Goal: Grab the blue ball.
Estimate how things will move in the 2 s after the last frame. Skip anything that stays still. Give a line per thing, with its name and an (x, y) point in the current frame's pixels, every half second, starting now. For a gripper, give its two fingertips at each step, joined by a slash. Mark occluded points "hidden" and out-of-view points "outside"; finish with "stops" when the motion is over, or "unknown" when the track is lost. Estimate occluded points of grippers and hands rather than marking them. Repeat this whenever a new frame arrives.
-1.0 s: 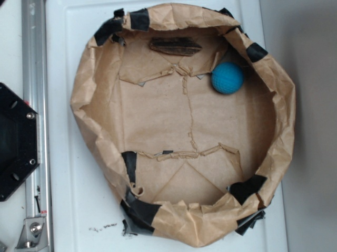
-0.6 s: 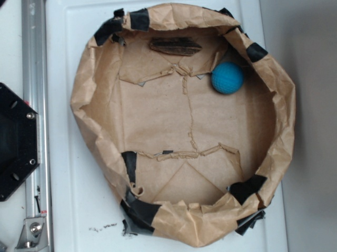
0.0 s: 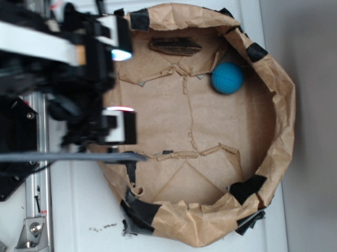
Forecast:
blue ball: (227, 78) (227, 78) (230, 78) (233, 81) (234, 80)
robot's right gripper: (132, 48)/(138, 112) (198, 57)/(200, 110) (223, 57)/(222, 104) (237, 44)/(234, 90) (232, 53)/(229, 86)

